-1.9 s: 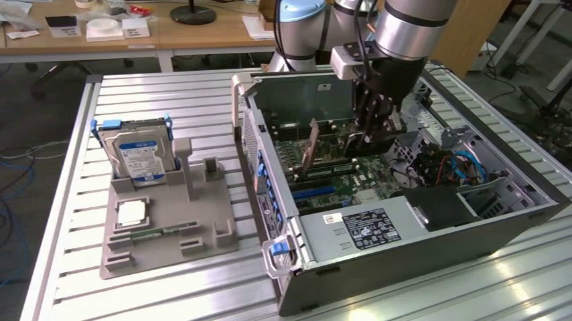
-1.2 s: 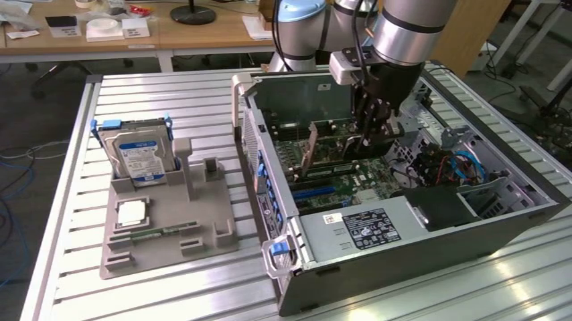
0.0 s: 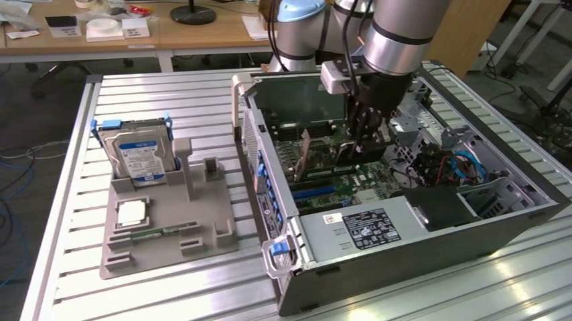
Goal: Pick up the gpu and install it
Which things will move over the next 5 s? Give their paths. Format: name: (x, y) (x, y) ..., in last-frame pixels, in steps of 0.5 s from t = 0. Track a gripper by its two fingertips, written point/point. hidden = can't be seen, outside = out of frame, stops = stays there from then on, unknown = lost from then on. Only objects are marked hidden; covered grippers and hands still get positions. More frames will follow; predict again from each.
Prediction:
graphics card: (343, 155) (343, 157) (343, 158) (342, 160) (341, 161) (340, 162) (339, 163) stops
gripper: (351, 149)/(354, 156) (350, 150)/(354, 157) (351, 154)/(354, 162) (348, 157)/(352, 164) (348, 157)/(352, 165) (348, 157)/(352, 165) (348, 157)/(352, 165) (348, 158)/(351, 165) (347, 158)/(351, 166) (345, 159)/(349, 166) (343, 160)/(347, 168)

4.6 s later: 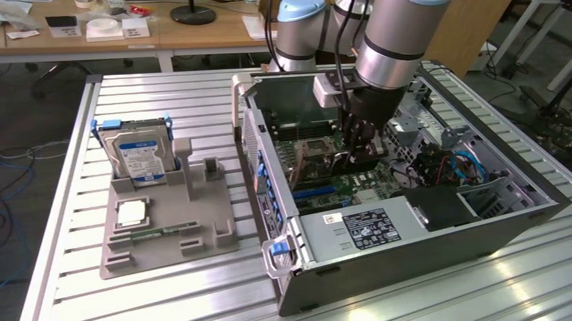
graphics card: (337, 165) (336, 166) (334, 168) (333, 169) (331, 170) (329, 171) (327, 172) (326, 173) stops
gripper: (345, 159)/(349, 166) (343, 160)/(347, 168) (343, 161)/(346, 168) (340, 162)/(344, 170) (340, 163)/(343, 171) (337, 164)/(341, 172) (336, 166)/(339, 173) (335, 167)/(338, 174) stops

